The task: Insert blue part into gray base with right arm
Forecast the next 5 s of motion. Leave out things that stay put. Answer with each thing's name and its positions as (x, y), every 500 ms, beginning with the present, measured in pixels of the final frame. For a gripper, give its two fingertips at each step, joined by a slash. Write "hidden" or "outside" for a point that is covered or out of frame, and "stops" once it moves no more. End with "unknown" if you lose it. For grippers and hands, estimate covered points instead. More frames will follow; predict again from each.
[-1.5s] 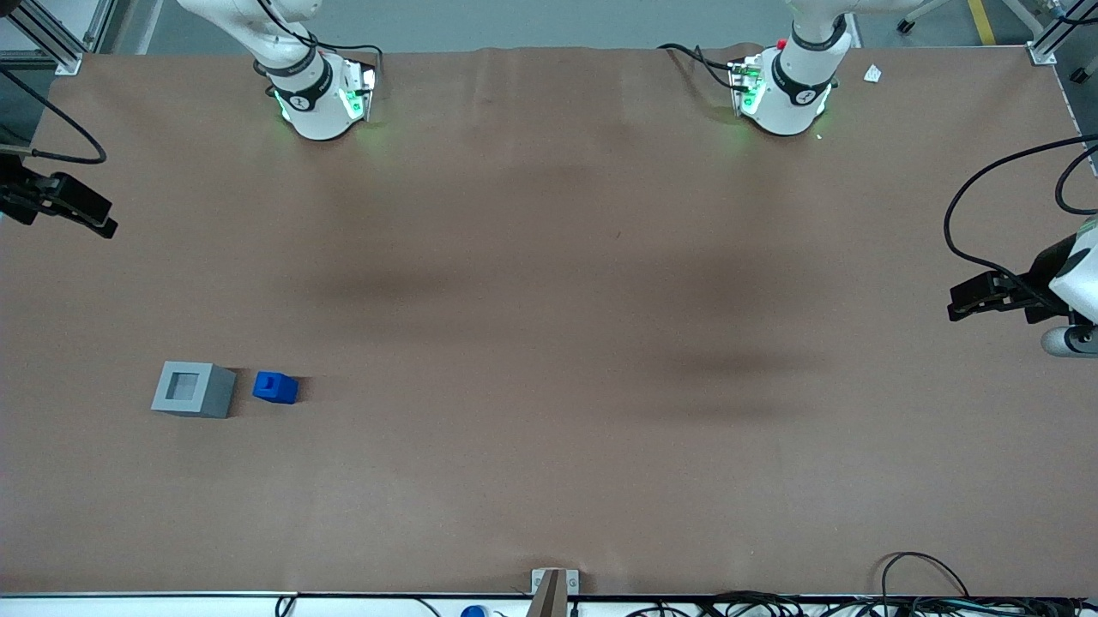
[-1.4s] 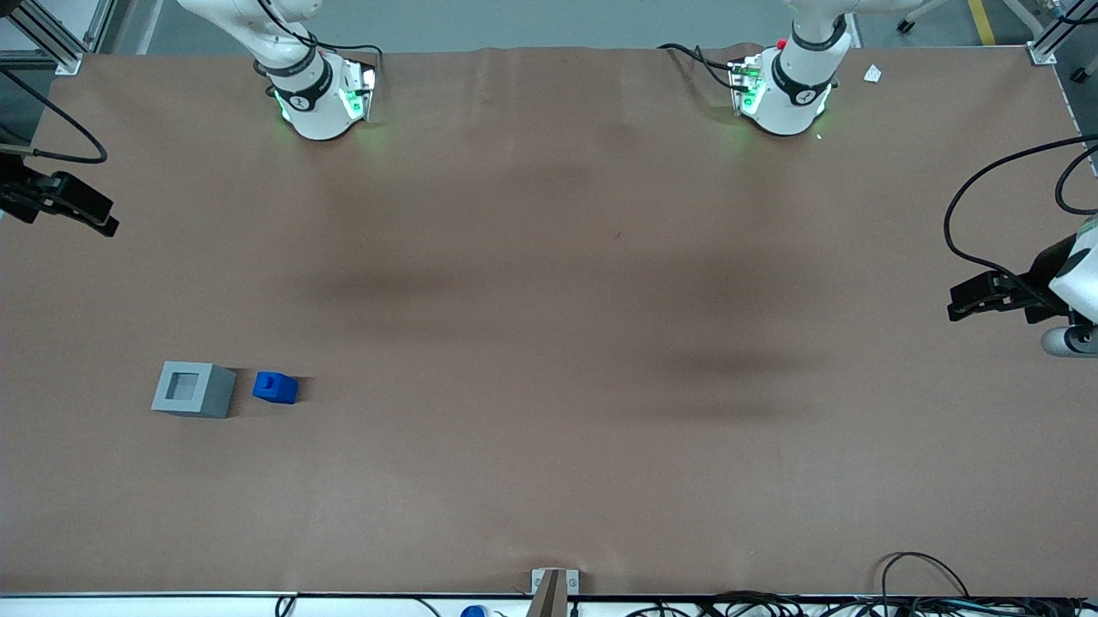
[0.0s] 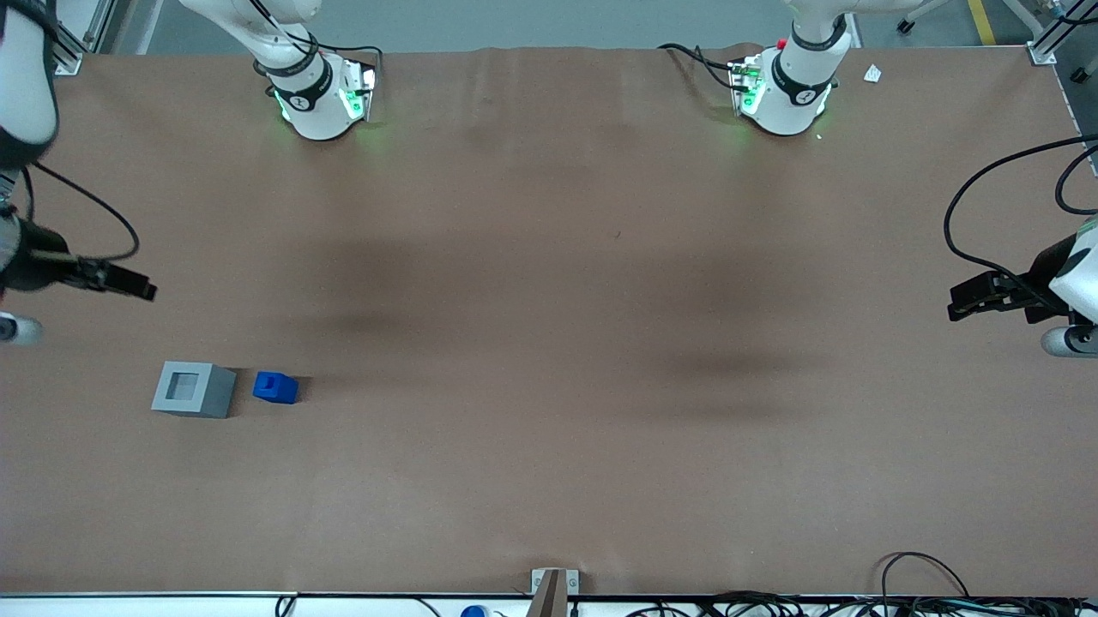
blue block part: (274, 387) (274, 387) (274, 387) (274, 387) (274, 387) (274, 387) (268, 385) (243, 378) (200, 376) (175, 375) (173, 380)
gripper: (95, 284)/(153, 294) (166, 340)/(213, 349) (226, 381)/(270, 388) (246, 381)/(288, 388) (243, 384)/(287, 389) (250, 388)/(288, 392) (258, 388)/(281, 391) (220, 377)/(244, 380) (162, 381)/(188, 381) (159, 380)/(184, 380) (152, 382)/(177, 382)

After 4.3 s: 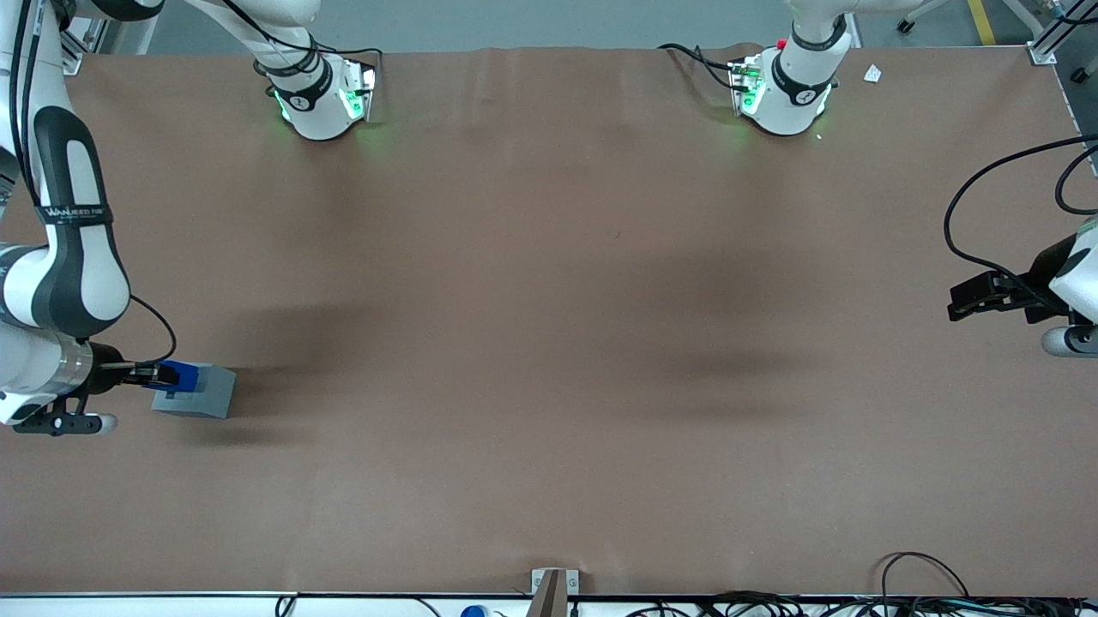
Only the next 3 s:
gripper: (154, 380)/(179, 380) (154, 379)/(179, 379) (150, 389)/(175, 390) (150, 394)/(175, 395) (131, 396)/(178, 398) (76, 370)/(129, 373) (5, 295)/(66, 306)

